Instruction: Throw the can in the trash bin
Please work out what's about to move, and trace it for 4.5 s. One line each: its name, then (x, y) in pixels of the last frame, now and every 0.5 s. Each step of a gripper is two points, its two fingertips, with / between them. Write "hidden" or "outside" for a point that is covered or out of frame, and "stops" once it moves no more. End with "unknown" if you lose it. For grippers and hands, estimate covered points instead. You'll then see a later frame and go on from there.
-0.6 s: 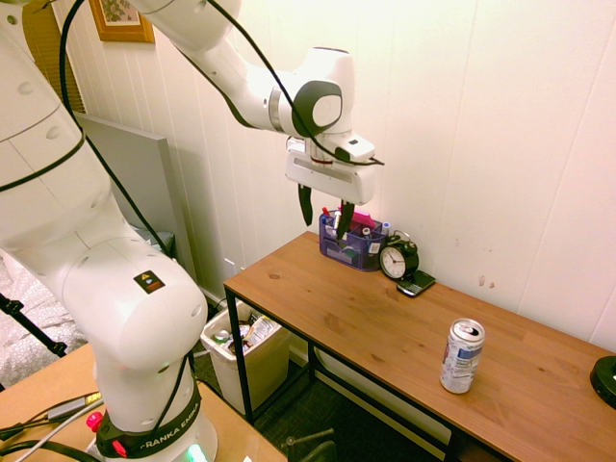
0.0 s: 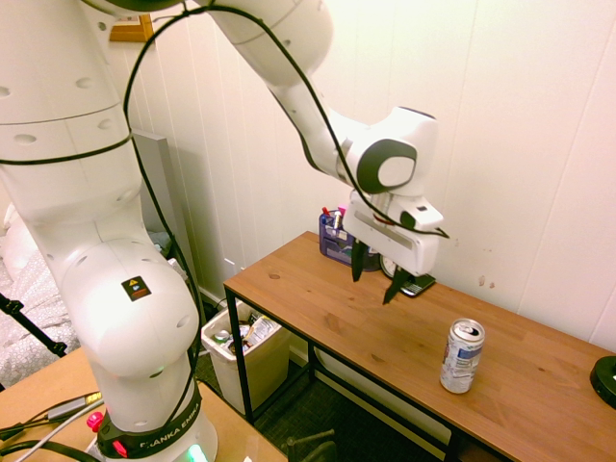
silver and blue can: (462, 356) (462, 356) (462, 356) (461, 355) (457, 346) (438, 308) (346, 217) (236, 155) (232, 156) (230, 157)
gripper: (386, 302)/(358, 281) (436, 361)/(410, 331) (462, 375)/(439, 343) (471, 375)/(448, 344) (468, 365)/(454, 345) (453, 332)/(444, 320) (349, 207)/(339, 200) (203, 156)/(195, 153) (231, 168)/(225, 164) (240, 163)/(229, 158)

